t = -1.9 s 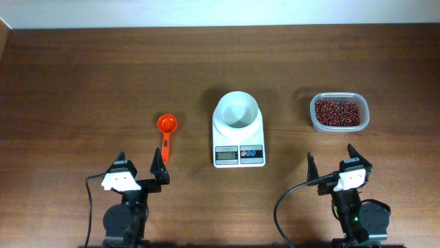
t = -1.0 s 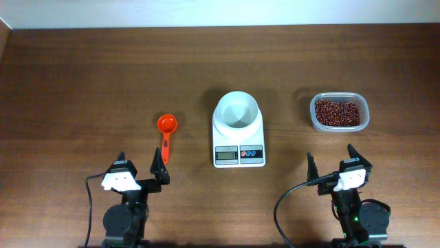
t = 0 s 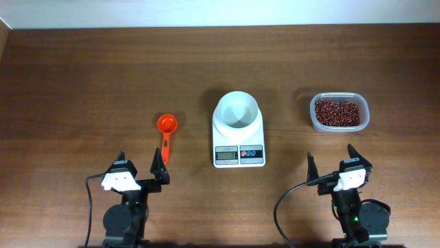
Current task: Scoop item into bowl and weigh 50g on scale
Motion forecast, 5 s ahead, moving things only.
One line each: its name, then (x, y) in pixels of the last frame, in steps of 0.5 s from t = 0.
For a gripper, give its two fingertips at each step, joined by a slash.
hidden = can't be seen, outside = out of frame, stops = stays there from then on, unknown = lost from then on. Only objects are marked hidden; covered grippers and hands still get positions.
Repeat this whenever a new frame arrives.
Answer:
robot's left gripper: (124, 153)/(157, 148) (124, 153)/(157, 148) (122, 153)/(155, 148) (129, 154)/(162, 151) (127, 133)/(163, 127) (162, 137)/(167, 136) (152, 133)/(185, 128) (169, 132)/(172, 132) (158, 146)/(178, 143) (158, 145)/(178, 143) (159, 139)/(179, 137)

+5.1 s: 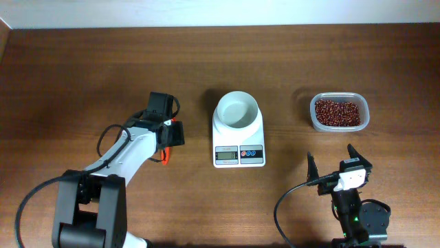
robot's left gripper: (160, 138)/(179, 135) (164, 136)/(175, 135) (164, 140)/(171, 139) (169, 145)/(173, 144) (168, 141)/(173, 140) (167, 141)/(174, 140) (166, 141)/(174, 140) (165, 141)/(175, 140) (165, 141)/(175, 140) (161, 139)/(177, 137) (159, 139)/(181, 136)

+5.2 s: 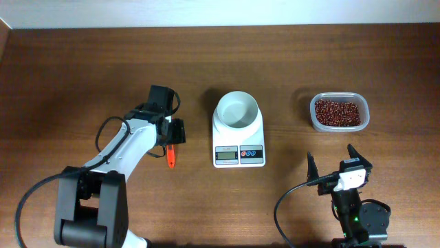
orange measuring scoop: (170, 138) (170, 138) (170, 138) (170, 138) (170, 138) (170, 138) (171, 137) (196, 126) (209, 119) (216, 114) (223, 111)
robot's left gripper: (160, 139)/(180, 135) (160, 138)/(180, 135) (155, 138)/(185, 134) (155, 138)/(185, 134) (172, 142)/(180, 141) (165, 147)/(179, 145) (169, 145)/(174, 144) (196, 128)/(200, 126) (214, 109)/(215, 105) (213, 111)/(213, 106) (225, 115)/(225, 110)
robot's right gripper: (310, 152)/(347, 145) (310, 152)/(347, 145) (310, 152)/(347, 145) (310, 152)/(347, 145) (310, 152)/(347, 145) (310, 152)/(347, 145) (310, 152)/(347, 145) (310, 152)/(347, 145) (303, 141)/(336, 129) (240, 135)/(261, 131) (224, 125)/(244, 121)

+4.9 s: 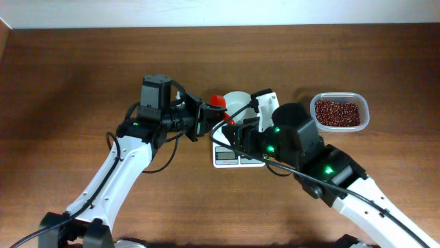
orange measuring scoop: (222, 111) (225, 112) (242, 105) (342, 106) (346, 109) (344, 111) stops
robot's left gripper: (224, 115)/(225, 110) (230, 118)/(231, 113) (227, 120)/(237, 101) (210, 122)/(234, 121) (235, 136)/(235, 136) (238, 135)/(238, 135) (248, 146)/(248, 146) (245, 156)/(245, 156) (245, 149)/(245, 149) (248, 158)/(248, 158) (246, 154)/(246, 154)
robot's right gripper: (225, 128)/(244, 121) (230, 118)/(231, 118) (245, 113)/(245, 113) (351, 103)/(351, 103) (351, 104)/(351, 104) (331, 109)/(351, 111) (331, 96)/(364, 102) stops

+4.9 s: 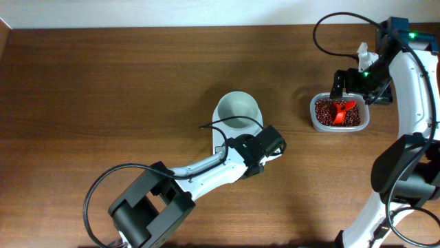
robot's left gripper: (246, 155)/(246, 155) (245, 154)/(245, 154) (245, 151)/(245, 151) (259, 146)/(259, 146) (153, 85)/(153, 85) (233, 152)/(233, 152) (246, 157)/(246, 157) (245, 154)/(245, 154) (245, 148)/(245, 148) (233, 120)/(233, 120) (144, 99)/(144, 99)

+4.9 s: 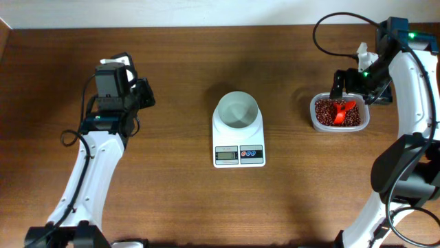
orange measuring scoop: (343, 112) (343, 112) (343, 112) (343, 112) (341, 113) (347, 111) (353, 111) (354, 110) (349, 110) (342, 110) (351, 109)
robot's left gripper: (141, 86)/(141, 86) (134, 130)/(155, 126) (128, 132)/(161, 125) stops
robot's right gripper: (332, 96)/(364, 101) (332, 96)/(364, 101) (332, 90)/(364, 95) (334, 111)/(358, 116) (337, 108)/(343, 109) (345, 108)/(345, 108) (356, 100)/(356, 100) (353, 105)/(353, 105) (357, 107)/(357, 107) (346, 111)/(346, 111) (362, 109)/(362, 109)

